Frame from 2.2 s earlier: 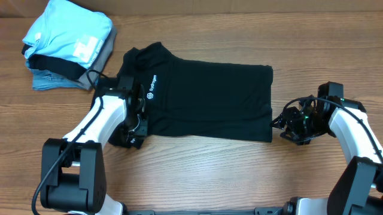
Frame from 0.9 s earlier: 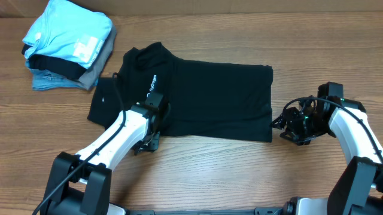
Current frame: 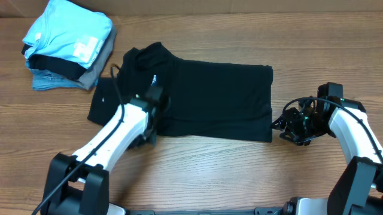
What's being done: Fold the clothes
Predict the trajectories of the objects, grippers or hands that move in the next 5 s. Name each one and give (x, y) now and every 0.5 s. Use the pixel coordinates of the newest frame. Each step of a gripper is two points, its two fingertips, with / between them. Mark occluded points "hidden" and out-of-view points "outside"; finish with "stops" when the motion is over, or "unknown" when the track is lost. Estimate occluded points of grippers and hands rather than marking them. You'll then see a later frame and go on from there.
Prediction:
black t-shirt: (187, 99) (188, 98) (189, 98) (189, 98) (190, 99) (194, 101) (196, 102) (195, 102) (195, 105) (200, 110) (203, 113)
robot's left gripper: (131, 137)/(131, 137) (109, 103)/(110, 103) (96, 113)/(123, 111) (91, 129)/(119, 121) (95, 130)/(124, 122) (104, 128)/(130, 123) (123, 131)/(123, 131) (111, 117)/(115, 116) (104, 120)/(119, 118) (105, 122)/(120, 120) (114, 87)/(135, 87)
robot's right gripper: (270, 127)/(279, 136) (270, 127)/(279, 136) (272, 118)/(284, 127) (260, 128)/(270, 134) (265, 139)/(265, 139) (280, 143)/(280, 143) (281, 142)/(283, 143) (281, 141)/(287, 145) (269, 148)/(270, 148) (284, 158)/(292, 164) (295, 114)/(307, 126)

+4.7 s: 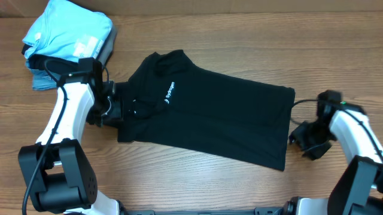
black t-shirt: (203, 113) (203, 113) (203, 113) (203, 113) (203, 113) (203, 113) (202, 113) (199, 117) (197, 120) (195, 122) (194, 124)
robot's left gripper: (106, 120)/(122, 118) (127, 66)/(151, 71) (141, 58)/(162, 63) (156, 64)/(160, 65) (150, 62)/(150, 62) (146, 58)/(146, 58) (142, 62)/(142, 62) (130, 72)/(130, 72) (122, 90)/(123, 90) (116, 106)/(121, 106) (111, 115)/(126, 115)
robot's right gripper: (291, 143)/(303, 155) (290, 109)/(302, 121) (288, 109)/(299, 121) (287, 110)/(299, 121) (295, 89)/(307, 99) (290, 92)/(301, 101) (287, 94)/(287, 94) (290, 96)/(290, 96) (293, 126)/(293, 127) (287, 145)/(288, 145) (283, 139)/(295, 150)

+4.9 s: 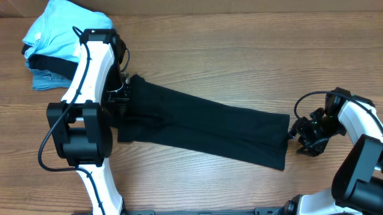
black t-shirt: (194, 124) (194, 124) (194, 124) (194, 124) (194, 124) (194, 124) (194, 124) (201, 123) (208, 120) (203, 119) (201, 119)
robot's left gripper: (113, 115)/(123, 115) (110, 102)/(127, 101) (148, 111)/(165, 114) (160, 131)/(160, 132) (137, 107)/(162, 112) (99, 109)/(123, 102) (106, 108)/(124, 103) (110, 112)/(126, 105) (109, 109)/(125, 103) stops
robot's right gripper: (283, 141)/(296, 152) (281, 134)/(293, 146) (280, 132)/(294, 145) (281, 131)/(295, 144) (291, 126)/(306, 145) (283, 123)/(297, 139) (280, 135)/(292, 149) (277, 144)/(277, 144) (307, 118)/(308, 118) (249, 108)/(250, 108) (222, 115)/(233, 120)

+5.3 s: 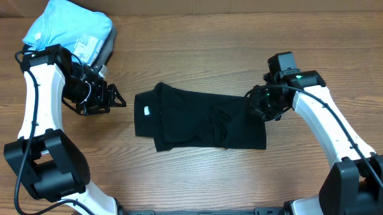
black t-shirt: (199, 119) (199, 119) (199, 119) (199, 119) (200, 119) (202, 119) (203, 119) (203, 119) (203, 119) (197, 120) (169, 124)
robot's left gripper: (110, 110)/(125, 105) (98, 98)/(118, 95) (96, 102)/(118, 99) (109, 116)/(132, 110) (131, 122)/(151, 117) (152, 115)/(170, 112) (158, 115)/(170, 113) (151, 116)/(169, 110) (154, 114)/(171, 109) (162, 119)/(163, 119) (125, 100)/(129, 100)
robot's right gripper: (245, 110)/(251, 113) (206, 107)/(209, 109) (220, 109)/(225, 112) (227, 121)/(238, 124) (217, 123)/(230, 126) (217, 124)/(230, 126) (219, 125)/(231, 127) (219, 126)/(231, 128) (220, 126)/(232, 128) (222, 127)/(233, 129) (241, 124)/(251, 127)

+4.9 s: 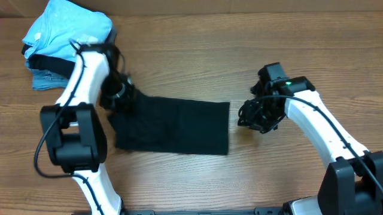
black t-shirt: (166, 124) (179, 125) (181, 125) (180, 123) (180, 121) (186, 123) (193, 126) (194, 126) (205, 127) (216, 125) (215, 125)
robot's left gripper: (128, 112)/(130, 111) (169, 102)/(175, 102) (175, 112)/(204, 117) (143, 81)/(173, 81) (141, 90)/(167, 91) (141, 90)/(168, 92) (141, 90)/(169, 91) (165, 84)/(174, 85) (163, 90)/(177, 94) (177, 90)/(189, 94) (196, 93)/(201, 95)
robot's right gripper: (239, 125)/(249, 128) (241, 124)/(251, 127) (237, 122)/(249, 125) (199, 124)/(209, 125) (202, 126)/(202, 126) (220, 137)/(220, 137) (225, 129)/(233, 130) (199, 143)/(202, 144) (227, 143)/(228, 144) (240, 119)/(245, 121) (224, 142)/(229, 144)

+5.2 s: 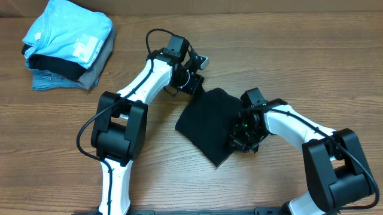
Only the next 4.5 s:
black t-shirt: (215, 125) (215, 125) (215, 125) (215, 125) (188, 90) (161, 55) (124, 25) (66, 20) (58, 38) (58, 38)
robot's left gripper: (201, 88)/(201, 88) (176, 91)/(197, 94) (180, 99)/(199, 103) (197, 109)/(211, 111) (209, 117)/(210, 118) (192, 94)/(193, 94) outside (49, 17)/(55, 8) outside/(16, 26) (47, 49)/(89, 44)
robot's right gripper: (226, 149)/(230, 151) (232, 149)/(238, 153) (233, 133)/(240, 137) (226, 141)/(229, 144) (227, 146)/(228, 147) (232, 139)/(233, 140) (232, 135)/(234, 136) (233, 136)/(234, 137) (232, 138)/(234, 139) (231, 101)/(244, 102)

